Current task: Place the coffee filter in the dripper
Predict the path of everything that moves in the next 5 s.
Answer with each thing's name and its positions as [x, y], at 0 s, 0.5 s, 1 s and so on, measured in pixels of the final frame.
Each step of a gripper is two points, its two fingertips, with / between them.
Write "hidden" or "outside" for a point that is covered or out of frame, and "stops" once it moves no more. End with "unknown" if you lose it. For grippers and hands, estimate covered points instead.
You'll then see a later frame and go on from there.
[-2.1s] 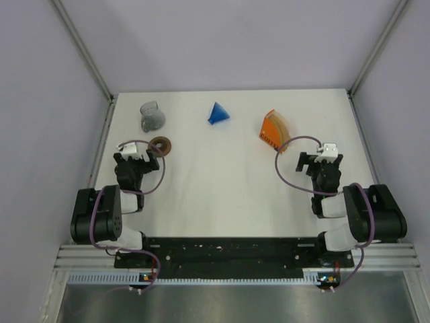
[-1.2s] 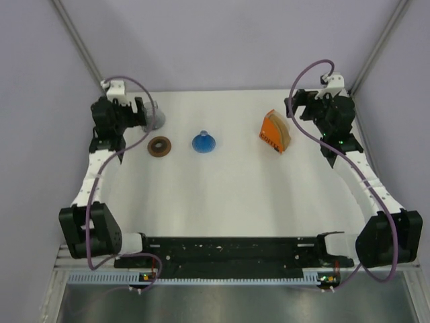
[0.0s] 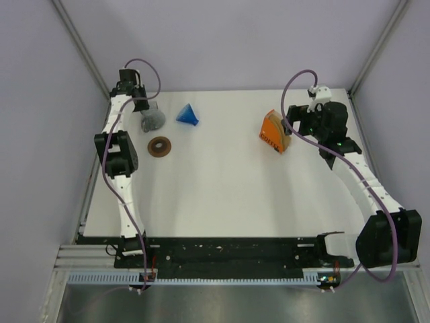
glass coffee server: [153, 117] [155, 111] [199, 127] [220, 169] stops
brown wooden ring: [159, 147] [159, 147] [159, 147] hidden [159, 147] [159, 147] [159, 147] [159, 147] [159, 147] [160, 144] [183, 143]
blue cone dripper: [187, 116] [194, 111] [208, 111] [220, 116] [222, 124] [215, 138] [192, 140] [185, 129] [187, 117] [191, 112] [189, 114]
robot's left gripper: [141, 110]/[146, 109] [144, 109]/[145, 109] [211, 121]/[212, 121] [221, 158]/[221, 159] [221, 152]/[223, 160] [217, 123]/[227, 139] [166, 114]/[184, 118] [149, 132]/[161, 132] [151, 143]/[160, 143] [155, 143]/[155, 143] [180, 139]/[180, 139]
robot's right gripper: [282, 121]/[305, 117] [284, 120]/[308, 116] [284, 121]/[307, 116] [287, 122]/[306, 118] [284, 129]/[300, 126] [277, 122]/[292, 118] [271, 123]/[287, 118] [271, 125]/[286, 120] [271, 125]/[287, 121] [270, 127]/[286, 123] [216, 167]/[220, 143]

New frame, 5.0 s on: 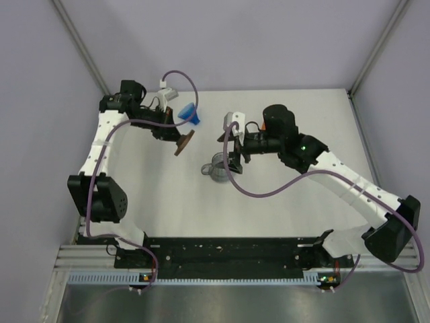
brown wooden ring: [184, 143] [193, 159] [201, 158] [217, 154] [221, 155] [223, 156] [224, 157] [224, 157] [224, 157] [226, 160] [227, 163]
blue cone dripper: [189, 114] [186, 123] [188, 133] [195, 141] [210, 137] [221, 127] [222, 123] [221, 128] [218, 132] [207, 133] [190, 136]
robot's left gripper: [183, 140]/[183, 140] [197, 155]/[197, 155] [178, 136]/[189, 142] [166, 135]/[181, 135] [165, 137]/[181, 137] [165, 137]/[181, 137] [166, 138]/[182, 138] [165, 140]/[181, 140] [164, 140]/[180, 140] [159, 132]/[176, 131] [160, 127]/[177, 127]
robot's right gripper: [215, 165]/[217, 141] [201, 158]/[201, 150] [209, 152]/[209, 150] [226, 155]/[227, 154] [228, 157]/[229, 157] [233, 155]/[237, 155] [233, 141]/[246, 138] [219, 123]/[233, 121] [214, 128]/[216, 128] [208, 143]/[208, 143] [191, 143]/[191, 143]

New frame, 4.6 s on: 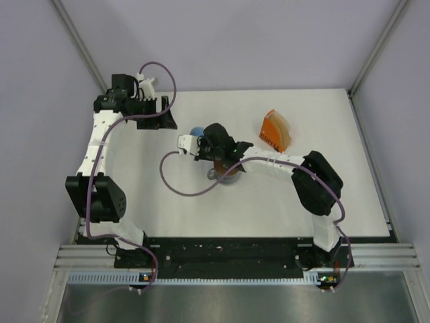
blue cone dripper: [200, 136] [186, 136] [179, 136] [172, 135] [166, 134] [167, 135] [171, 135] [192, 139] [213, 142] [226, 147] [229, 153]
robot's left gripper: [159, 128]/[176, 127] [162, 131]/[179, 132] [171, 136]/[171, 136] [159, 135]/[159, 135] [158, 136]/[158, 136] [159, 136]/[159, 136] [160, 136]/[160, 136] [167, 137]/[167, 137] [207, 140]/[207, 140] [222, 149]/[222, 149] [222, 154]/[222, 154]
robot's right gripper: [200, 148]/[200, 147] [188, 142]/[188, 142] [182, 147]/[182, 146] [201, 136]/[213, 116] [228, 156]/[242, 147] [232, 160]/[239, 156] [234, 159]/[238, 156] [224, 154]/[237, 146] [228, 131]/[240, 126] [237, 147]/[244, 145] [238, 148]/[239, 148]

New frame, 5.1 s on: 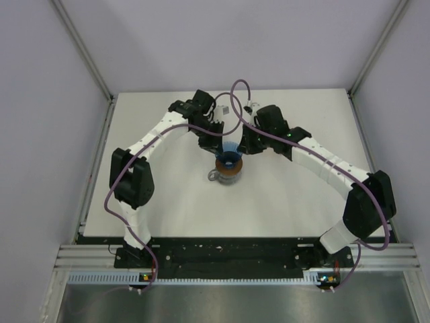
robot's left gripper: [223, 156]/[223, 156] [216, 151]/[224, 153] [218, 152]/[218, 152] [218, 153]/[218, 153] [219, 149]/[219, 149] [216, 153]/[220, 155] [209, 139]/[222, 144] [191, 130]/[205, 134] stops
robot's right gripper: [239, 149]/[239, 149] [238, 149]/[239, 149] [237, 150]/[237, 149] [235, 151]/[235, 151] [235, 149]/[235, 149] [232, 154]/[236, 153] [239, 132]/[245, 130] [288, 130]/[292, 130] [283, 139]/[287, 139] [279, 140]/[282, 140] [280, 142]/[280, 142]

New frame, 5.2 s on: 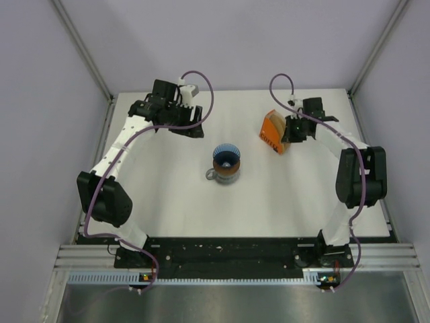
brown paper coffee filter: [281, 131] [287, 128] [259, 125] [215, 153] [212, 155] [212, 151] [216, 147] [218, 146] [218, 149] [222, 151] [221, 152]
robot's left gripper: [189, 132]/[203, 135] [189, 132]/[203, 135] [183, 125]/[198, 129] [178, 118]/[193, 127] [207, 142]/[217, 153] [209, 147]/[209, 147] [212, 135]/[212, 135] [218, 140]/[218, 140] [219, 144]/[219, 144] [219, 147]/[219, 147] [218, 151]/[218, 151]
robot's right gripper: [282, 141]/[282, 141] [288, 133]/[288, 133] [258, 125]/[258, 125] [228, 150]/[228, 150] [224, 153]/[224, 153] [225, 155]/[225, 155] [226, 168]/[226, 149] [217, 140]/[219, 135] [218, 139]/[219, 139] [226, 147]/[226, 147] [228, 153]/[228, 152]

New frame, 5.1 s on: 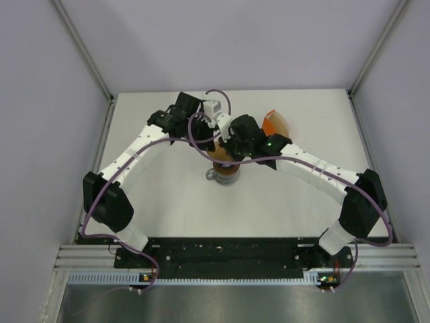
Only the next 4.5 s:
brown paper coffee filter: [221, 152] [221, 153] [219, 151] [219, 150] [219, 151] [217, 150] [222, 154] [227, 158] stops
robot's left gripper: [215, 150]/[215, 150] [205, 148]/[214, 150] [199, 144]/[212, 145] [199, 148]/[211, 147] [196, 146]/[207, 148] [189, 138]/[202, 144] [191, 127]/[205, 130] [193, 137]/[205, 134] [194, 142]/[204, 138] [202, 147]/[211, 143]
robot's right gripper: [227, 153]/[227, 153] [225, 156]/[225, 156] [216, 149]/[216, 149] [216, 151]/[216, 151] [216, 154]/[216, 154] [219, 159]/[219, 159] [228, 163]/[229, 163] [229, 167]/[229, 167] [228, 168]/[228, 168] [225, 164]/[226, 162]

